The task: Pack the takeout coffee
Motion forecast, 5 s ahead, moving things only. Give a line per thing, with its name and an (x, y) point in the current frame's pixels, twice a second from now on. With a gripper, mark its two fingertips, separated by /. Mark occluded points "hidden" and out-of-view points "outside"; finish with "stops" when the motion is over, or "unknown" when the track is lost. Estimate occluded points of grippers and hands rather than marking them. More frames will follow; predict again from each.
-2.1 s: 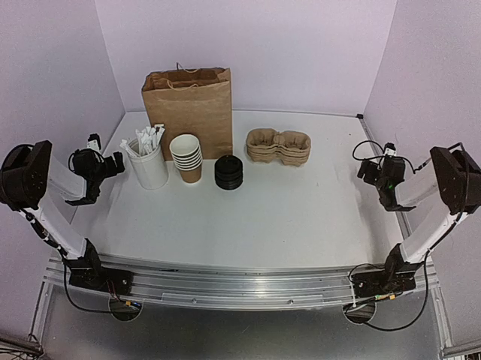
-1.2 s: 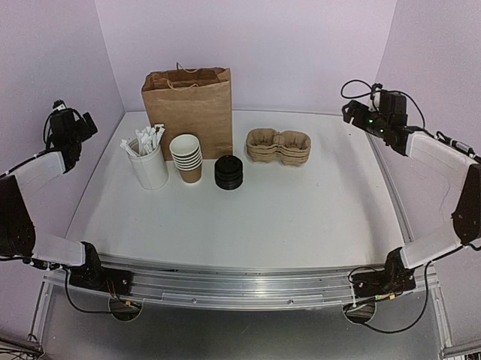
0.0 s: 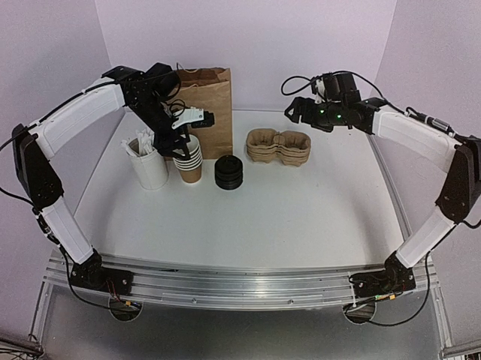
brown paper cup: (186, 152) (186, 152) (187, 150) (190, 149) (190, 134) (194, 101) (222, 143) (234, 195) (224, 203) stops
left gripper: (181, 159)/(189, 158) (184, 159)/(193, 158) (184, 156)/(192, 155) (184, 151)/(193, 151) (186, 137)/(191, 135) (188, 104)/(191, 101) (212, 145)/(216, 142) (222, 194)/(227, 192) (212, 204)/(219, 199) (208, 203)/(216, 188) (194, 193)/(194, 172)
right gripper: (286, 115)/(296, 123) (281, 117)/(292, 125) (278, 116)/(290, 124) (268, 115)/(280, 123) (254, 113)/(269, 121) (252, 110)/(268, 118) (276, 105)/(287, 114) (294, 106)/(301, 115) (285, 116)/(293, 124) (267, 128)/(276, 134) (240, 144)/(249, 147)

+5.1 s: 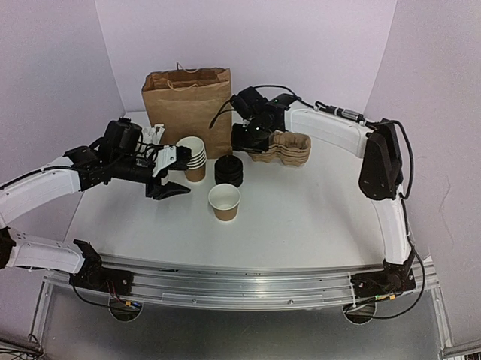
black cup lid: (228, 164) (228, 164) (228, 164) (227, 164) (227, 162) (228, 158) (225, 155) (222, 165) (223, 191) (225, 193) (224, 196)
black cup lid: (228, 168) (228, 168) (228, 168) (227, 167) (227, 166) (232, 163) (239, 160) (241, 160) hidden hidden hidden
left gripper: (191, 191)/(188, 167) (195, 184)/(187, 164) (196, 184)/(188, 164) (196, 184)/(188, 164) (196, 184)/(188, 165) (196, 184)/(188, 165) (197, 184)/(188, 165) (198, 185)/(190, 165) (199, 202)/(197, 179) (201, 213)/(205, 189) (203, 218)/(208, 196)
right gripper: (233, 148)/(242, 151) (231, 154)/(240, 158) (230, 156)/(240, 162) (229, 156)/(239, 162) (229, 156)/(238, 162) (230, 153)/(237, 158) (229, 150)/(235, 156) (227, 158)/(233, 164) (225, 184)/(231, 188) (225, 186)/(231, 190) (225, 188)/(231, 192)

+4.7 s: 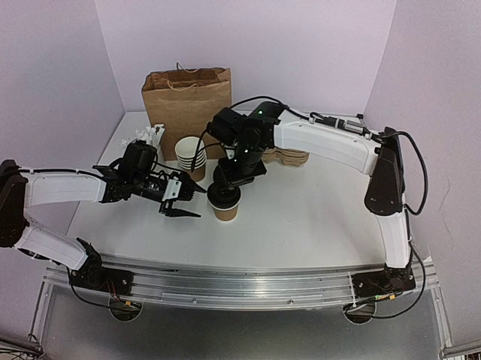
left gripper: (201, 216)/(207, 192) (203, 219)/(208, 197) (204, 219)/(209, 198) (205, 219)/(210, 198) (207, 219)/(211, 198) (211, 212)/(212, 197) (214, 207)/(213, 197) stops

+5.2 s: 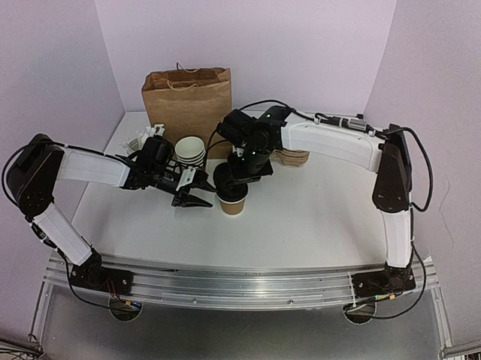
left gripper: (213, 205)/(216, 191) (213, 206)/(216, 191) (215, 204)/(218, 190) (217, 201)/(219, 192) (220, 201)/(220, 194) (222, 204)/(222, 195) (222, 206)/(222, 195) (218, 210)/(220, 193) (220, 202)/(220, 179) (228, 201)/(228, 181) (231, 201)/(229, 181)

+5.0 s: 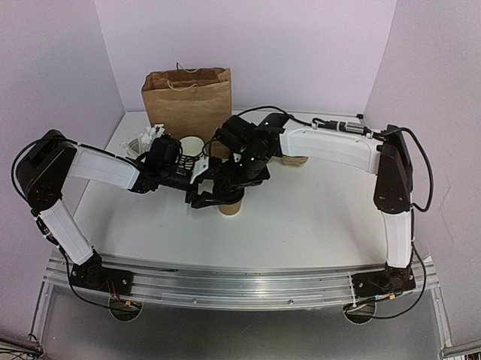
brown paper cup: (229, 198) (229, 198) (230, 198) (233, 197) (239, 197) (257, 191) (280, 181) (331, 167) (353, 159) (346, 161) (346, 161)
black cup lid: (228, 192) (229, 192) (230, 191) (234, 189) (239, 189) (257, 184) (281, 173) (333, 160) (354, 152) (348, 155) (348, 155)
left gripper: (231, 201)/(229, 181) (230, 201)/(229, 181) (232, 200)/(229, 179) (224, 202)/(221, 176) (223, 200)/(220, 174) (223, 199)/(220, 171) (223, 199)/(219, 171) (222, 198)/(219, 169) (222, 196)/(219, 168) (221, 190)/(218, 161) (220, 172)/(217, 142)
right gripper: (229, 185)/(235, 190) (231, 187)/(237, 190) (233, 185)/(239, 189) (237, 183)/(243, 187) (242, 182)/(248, 187) (259, 178)/(265, 182) (282, 167)/(288, 171) (333, 154)/(339, 158) (355, 146)/(362, 150) (349, 144)/(361, 150) (345, 129)/(365, 137)

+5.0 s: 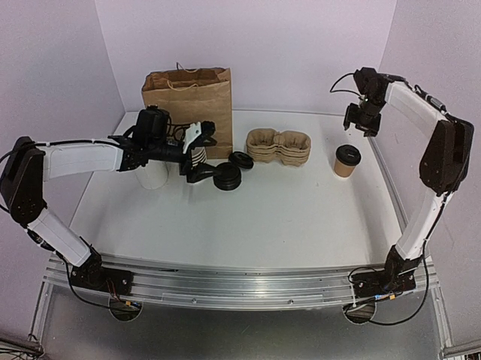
brown paper bag: (190, 113) (190, 113) (190, 113) (190, 113) (191, 108) (197, 90) (227, 52) (266, 130) (271, 168) (267, 179) (254, 179)
left gripper: (220, 172)/(217, 142) (187, 116)/(181, 93) (162, 93)/(154, 74) (166, 103)/(164, 87) (167, 98)/(164, 93) (170, 79)/(168, 76) (186, 37)/(184, 34) (233, 96)/(231, 92) (246, 148)/(245, 143) (238, 168)/(236, 164) (230, 161)/(228, 157)
right gripper: (345, 129)/(365, 137) (325, 98)/(346, 106) (318, 101)/(339, 109) (317, 112)/(337, 120) (316, 112)/(337, 120) (316, 111)/(336, 119) (321, 98)/(342, 109) (330, 93)/(351, 100) (328, 98)/(348, 105) (318, 100)/(338, 109) (310, 98)/(330, 106)

